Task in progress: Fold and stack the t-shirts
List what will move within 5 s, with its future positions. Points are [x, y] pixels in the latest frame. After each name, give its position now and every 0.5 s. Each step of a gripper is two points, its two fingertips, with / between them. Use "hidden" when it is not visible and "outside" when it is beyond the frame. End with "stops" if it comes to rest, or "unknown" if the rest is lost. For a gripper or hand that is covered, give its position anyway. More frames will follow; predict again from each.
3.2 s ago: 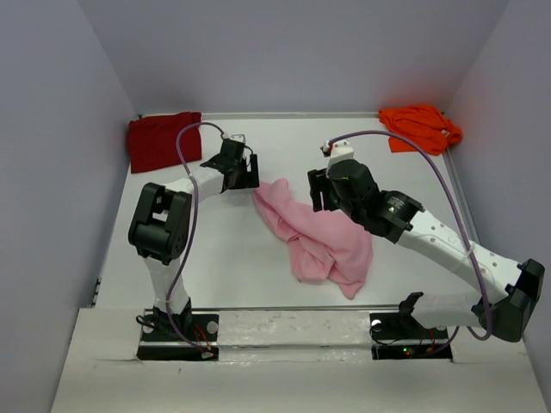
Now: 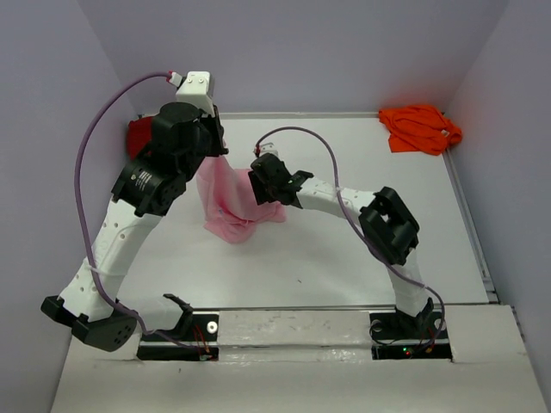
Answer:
pink t-shirt: [234, 200] [248, 202] [262, 204] [276, 207] [289, 209] [281, 215] [277, 221] stops
left gripper: [226, 153]/[220, 155] [226, 150]/[220, 151] [226, 146]/[220, 148] [226, 143]/[221, 144] [226, 140]/[221, 142] [226, 152]/[221, 154] [227, 166]/[222, 168] [227, 179]/[222, 181] stops
right gripper: [259, 204]/[270, 201] [283, 212]/[293, 210] [307, 219]/[315, 219] [331, 227]/[337, 228] [351, 235]/[357, 236] [327, 242]/[334, 242] [316, 236]/[325, 236] [326, 217]/[337, 220] [323, 230]/[332, 232] [320, 228]/[327, 229] [318, 210]/[324, 212]

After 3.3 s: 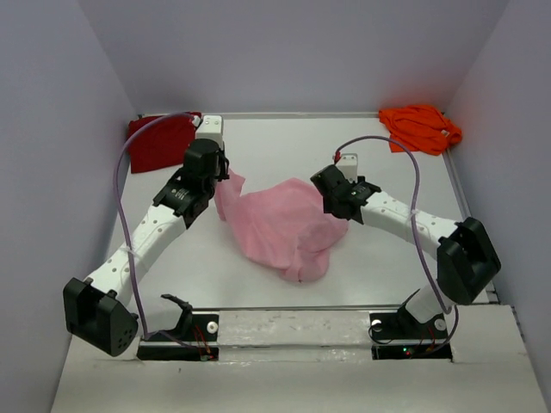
pink t-shirt: [281, 226] [279, 227] [277, 227] [279, 224] [280, 221] [280, 216] [280, 212] [280, 207] [279, 202] [279, 198] [279, 193]
left gripper: [227, 178]/[222, 180] [228, 180]/[223, 182] [228, 182]/[223, 184] [229, 183]/[223, 185] [229, 183]/[224, 185] [229, 175]/[224, 177] [229, 167]/[224, 169] [229, 159]/[224, 161] [230, 151]/[224, 153] [230, 143]/[225, 145] [230, 135]/[225, 137]
right gripper: [327, 213]/[339, 217] [324, 226]/[334, 228] [321, 234]/[328, 235] [319, 216]/[325, 217] [317, 198]/[322, 200] [320, 195]/[325, 197] [322, 192]/[327, 194] [325, 189]/[330, 191] [328, 187]/[333, 188] [330, 184]/[336, 186] [333, 181]/[338, 183]

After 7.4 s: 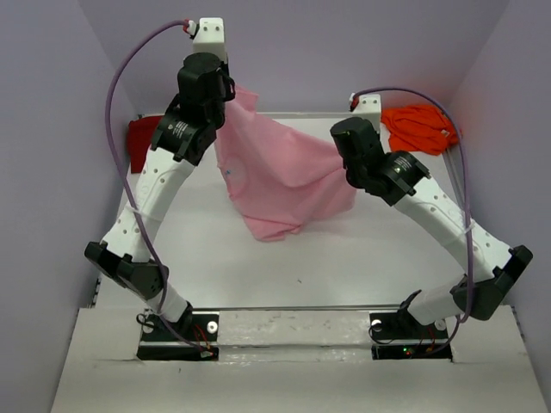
pink t-shirt: [279, 170] [283, 178] [288, 185] [285, 195] [282, 206] [285, 217] [291, 228] stops
left gripper: [231, 97]/[226, 99] [214, 110]/[209, 112] [198, 122]/[192, 126] [202, 141]/[197, 144] [212, 161]/[207, 164] [218, 171]/[213, 173] [224, 177]/[219, 179] [226, 179]/[221, 181] stops
right gripper: [346, 168]/[351, 169] [364, 166]/[370, 168] [383, 164]/[388, 166] [374, 186]/[380, 189] [359, 215]/[365, 217] [350, 223]/[360, 225] [345, 224]/[358, 225] [340, 222]/[356, 224] [337, 220]/[353, 222] [338, 223]/[353, 224] [334, 225]/[350, 226]

